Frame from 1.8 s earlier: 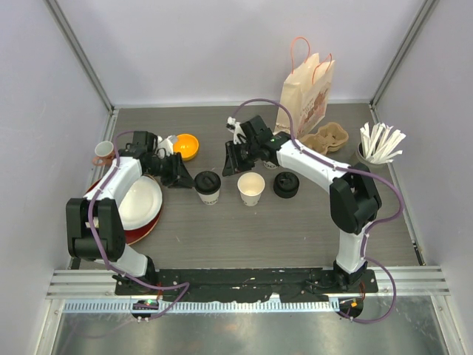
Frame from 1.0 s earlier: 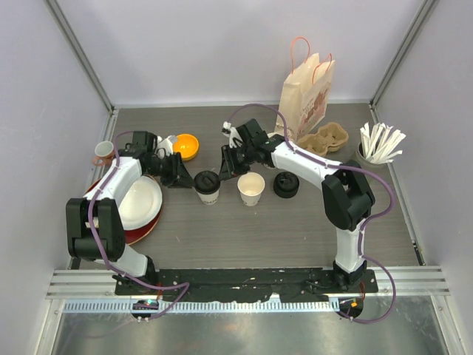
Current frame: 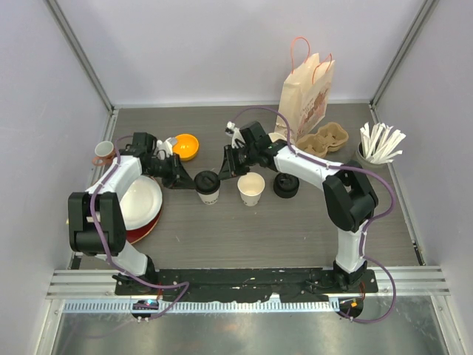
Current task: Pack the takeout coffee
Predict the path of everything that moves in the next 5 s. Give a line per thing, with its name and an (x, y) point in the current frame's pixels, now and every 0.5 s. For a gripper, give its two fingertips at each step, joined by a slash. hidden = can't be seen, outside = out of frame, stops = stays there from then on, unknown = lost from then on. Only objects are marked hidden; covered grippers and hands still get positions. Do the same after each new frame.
robot's left gripper: (195, 187)/(197, 186) (198, 190)/(199, 189) (200, 190)/(201, 189) (196, 185)/(197, 184) (192, 180)/(195, 179) (190, 174)/(194, 173) (186, 169)/(195, 166) (182, 163)/(197, 160) stops
robot's right gripper: (219, 180)/(221, 179) (220, 179)/(221, 179) (221, 177)/(222, 177) (220, 178)/(221, 178) (219, 180)/(221, 180) (218, 181)/(222, 180) (222, 174)/(230, 171) (277, 166)/(285, 164) (276, 177)/(282, 176) (277, 179)/(281, 178) (279, 180)/(280, 180)

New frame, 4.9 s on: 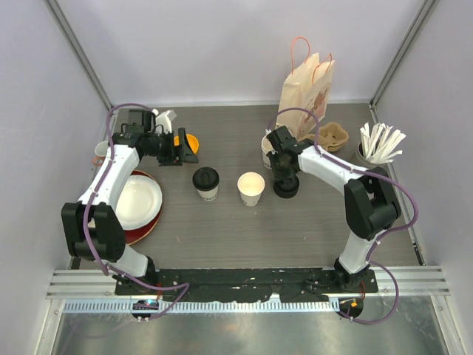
black plastic lid: (286, 182) (287, 179) (287, 175) (287, 181) (287, 180) (288, 180) (294, 174) (297, 165) (293, 161) (294, 159) (297, 174)
black plastic lid: (286, 184) (286, 181) (287, 178) (286, 183) (286, 182) (287, 182) (293, 177) (295, 168) (291, 163) (291, 161) (314, 184)
robot's left gripper: (182, 163)/(198, 160) (182, 163)/(198, 160) (182, 163)/(198, 160) (182, 163)/(198, 160) (182, 163)/(198, 160) (190, 161)/(205, 161) (246, 160)/(257, 170) (257, 159)/(271, 162) (272, 163)/(281, 163) (274, 166)/(282, 165) (272, 155)/(286, 154)
robot's right gripper: (277, 180)/(281, 179) (280, 180)/(280, 180) (280, 173)/(280, 173) (279, 182)/(279, 182) (280, 178)/(280, 178) (281, 179)/(281, 179) (290, 170)/(290, 170) (297, 163)/(297, 163) (291, 159)/(291, 159) (292, 159)/(292, 159) (293, 170)/(293, 170)

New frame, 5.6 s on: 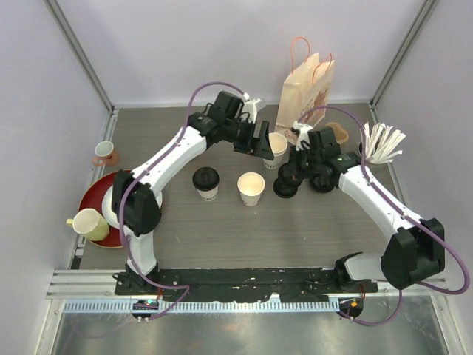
black plastic lid: (290, 175) (251, 160) (252, 176) (251, 181) stops
robot's left gripper: (257, 153)/(273, 156) (211, 139)/(227, 140) (202, 143)/(219, 144) (202, 143)/(219, 144) (203, 143)/(219, 144) (203, 143)/(220, 144) (203, 144)/(220, 145) (206, 145)/(222, 146) (207, 146)/(223, 146) (219, 162)/(229, 161) (225, 182)/(235, 180)
robot's right gripper: (285, 174)/(285, 174) (246, 161)/(246, 161) (246, 177)/(246, 177) (243, 182)/(243, 182) (244, 184)/(244, 184) (245, 184)/(245, 184) (243, 186)/(243, 186) (242, 188)/(242, 188) (240, 184)/(243, 182) (251, 168)/(258, 165) (263, 179)/(273, 179)

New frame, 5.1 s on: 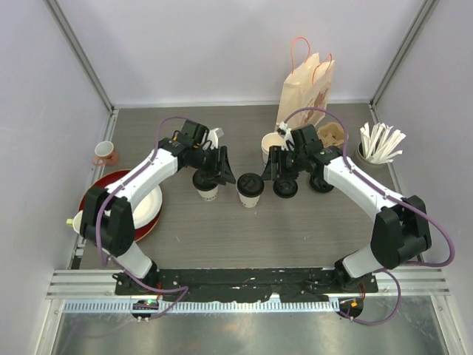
robot's left gripper: (225, 183)/(235, 181) (229, 185)/(237, 182) (234, 187)/(241, 184) (238, 186)/(241, 185) (240, 187)/(240, 187) (241, 187)/(241, 186) (234, 186)/(238, 185) (229, 174)/(236, 173) (230, 170)/(240, 170) (231, 174)/(241, 173) (230, 174)/(238, 173)
robot's right gripper: (262, 178)/(272, 178) (258, 177)/(267, 177) (257, 179)/(264, 179) (256, 179)/(263, 179) (256, 178)/(262, 178) (258, 178)/(263, 178) (255, 176)/(259, 175) (249, 174)/(253, 173) (247, 172)/(251, 169) (247, 169)/(255, 165) (255, 155)/(262, 153)

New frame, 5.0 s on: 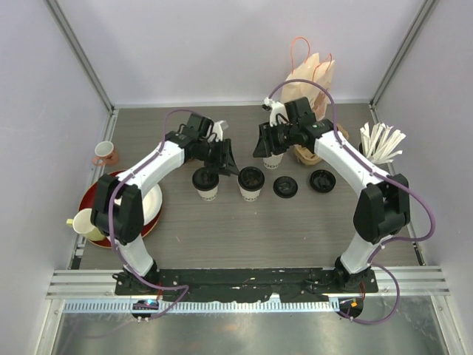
white paper cup: (251, 184) (251, 184) (251, 184) (251, 184) (252, 184) (250, 187) (248, 189) (249, 190) (252, 191) (257, 191) (271, 190)
black plastic lid: (251, 178) (251, 178) (251, 178) (252, 178) (252, 179) (251, 182) (248, 184) (250, 184) (252, 185) (257, 184) (273, 185)
robot's left gripper: (230, 174)/(238, 172) (232, 183)/(241, 181) (234, 181)/(240, 179) (239, 179)/(241, 178) (240, 180)/(241, 179) (231, 176)/(238, 174) (233, 175)/(239, 174) (239, 178)/(240, 178) (241, 180)/(242, 180) (239, 185)/(239, 185) (238, 186)/(239, 185)
robot's right gripper: (255, 155)/(261, 153) (261, 169)/(268, 168) (256, 172)/(264, 172) (257, 172)/(261, 172) (258, 173)/(262, 173) (255, 176)/(259, 175) (252, 176)/(254, 174) (252, 177)/(255, 175) (254, 178)/(257, 175) (252, 171)/(258, 168) (253, 169)/(260, 166)

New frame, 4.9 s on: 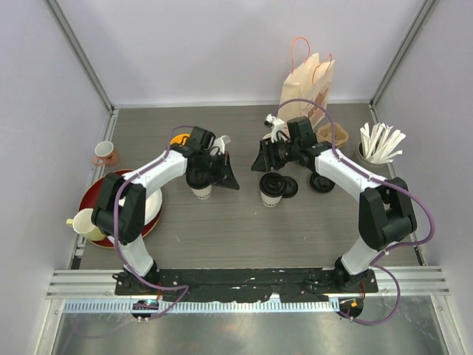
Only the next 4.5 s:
robot's left gripper: (238, 187)/(238, 187) (245, 183)/(253, 180) (254, 186)/(261, 183) (258, 184)/(262, 182) (261, 184)/(262, 183) (261, 186)/(262, 186) (261, 184)/(262, 183) (255, 183)/(261, 181) (255, 171)/(262, 170) (233, 152)/(249, 154)
robot's right gripper: (252, 169)/(259, 166) (271, 157)/(286, 155) (277, 180)/(290, 182) (277, 181)/(284, 183) (278, 181)/(284, 183) (278, 181)/(284, 182) (278, 180)/(284, 181) (277, 181)/(283, 182) (274, 173)/(288, 175) (284, 134)/(300, 131)

